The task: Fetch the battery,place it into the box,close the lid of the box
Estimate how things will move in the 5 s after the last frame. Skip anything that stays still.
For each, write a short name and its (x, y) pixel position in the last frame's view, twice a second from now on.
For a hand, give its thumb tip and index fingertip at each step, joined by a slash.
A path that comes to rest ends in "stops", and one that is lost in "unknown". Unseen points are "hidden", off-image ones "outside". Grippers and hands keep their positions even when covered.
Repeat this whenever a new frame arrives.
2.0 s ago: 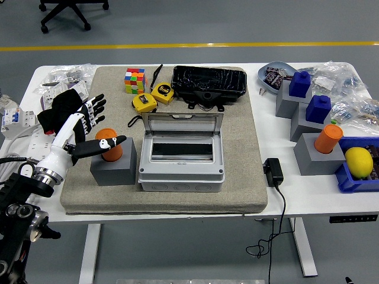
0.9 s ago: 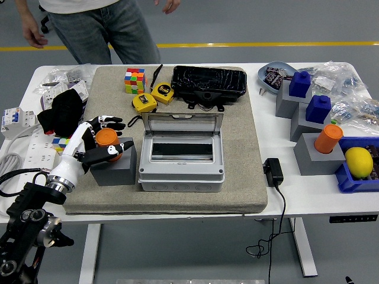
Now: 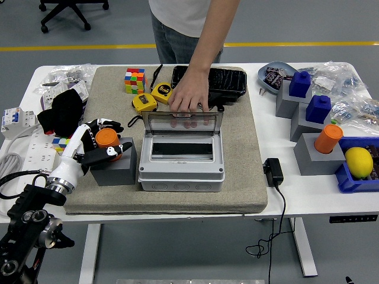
orange cylindrical battery: (110, 145) (109, 145) (108, 146) (109, 147) (110, 147) (112, 146) (110, 147) (107, 147) (106, 147) (105, 145) (103, 140)
left robot hand: (131, 144)/(120, 125) (130, 142)/(118, 126) (130, 142)/(116, 128) (134, 143)/(119, 130) (139, 142)/(124, 130) (142, 141)/(127, 130) (141, 141)/(123, 138) (140, 140)/(120, 140) (138, 138)/(119, 139) (137, 132)/(117, 133) (136, 127)/(116, 129)
human hand on the left: outside (149, 19)/(149, 24) (154, 21)/(152, 26) (151, 27)/(148, 32) (150, 28)/(146, 33) stops
human hand on the right: (170, 104)/(173, 125) (175, 97)/(174, 125) (178, 96)/(174, 125) stops

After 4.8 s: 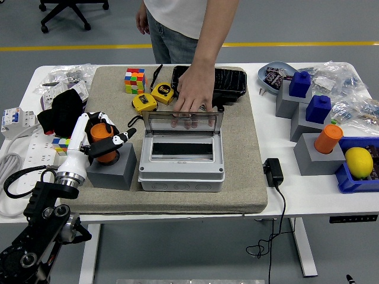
orange cylindrical battery: (104, 143) (103, 133) (117, 127) (149, 137) (172, 147) (179, 147) (181, 146) (181, 147) (179, 150) (171, 153) (169, 153)
left robot hand: (136, 130)/(115, 132) (138, 122)/(117, 123) (154, 125)/(133, 122) (185, 146)/(165, 134) (205, 159)/(186, 145) (211, 160)/(194, 145) (212, 159)/(195, 143) (212, 161)/(195, 145) (213, 165)/(196, 147) (217, 163)/(205, 142) (222, 162)/(212, 140)

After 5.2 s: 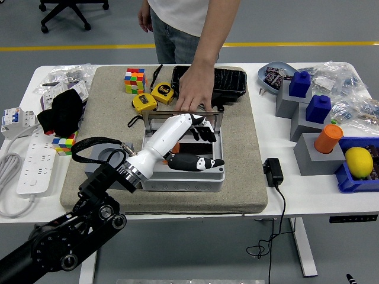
transparent hinged box lid: (182, 122) (182, 124) (182, 124) (182, 124) (182, 124) (182, 125) (182, 129) (183, 138) (184, 148) stops
left robot hand: (224, 162)/(214, 140) (220, 141)/(207, 121) (195, 116)/(182, 80) (179, 108)/(167, 74) (175, 111)/(160, 84) (177, 118)/(160, 98) (181, 124)/(164, 98) (187, 141)/(171, 112) (183, 140)/(169, 115) (136, 88)/(131, 70) (56, 65)/(66, 52)
human hand on the left: (151, 27)/(147, 32) (163, 21)/(160, 28) (175, 13)/(172, 20) (177, 13)/(174, 20) (171, 19)/(169, 26) (166, 24)/(164, 30) (165, 25)/(162, 31) (166, 25)/(163, 31) (162, 18)/(160, 24) outside outside
human hand on the right: (180, 98)/(175, 121) (235, 102)/(236, 110) (168, 139)/(177, 161) (197, 137)/(197, 152) (218, 119)/(218, 130) (174, 114)/(174, 127) (173, 120)/(179, 127) (172, 126)/(181, 128) (172, 116)/(181, 118) (148, 66)/(157, 72) (49, 33)/(45, 43)

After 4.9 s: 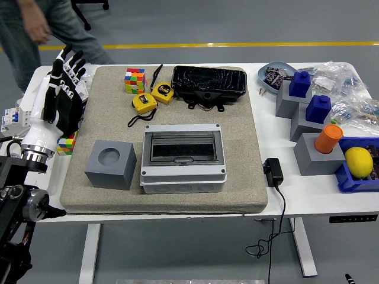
left robot hand: (57, 61)/(69, 47) (53, 82)/(55, 74) (52, 95)/(52, 91) (57, 98)/(62, 93) (63, 99)/(69, 96) (77, 105)/(82, 109) (84, 114)/(82, 113) (88, 116)/(81, 111) (58, 101)/(68, 97) (34, 93)/(62, 91) (35, 93)/(64, 92)
right robot hand: (341, 283)/(347, 275) (344, 283)/(351, 276) (352, 283)/(360, 277) (368, 283)/(377, 280) (359, 283)/(367, 281) outside outside outside outside outside outside

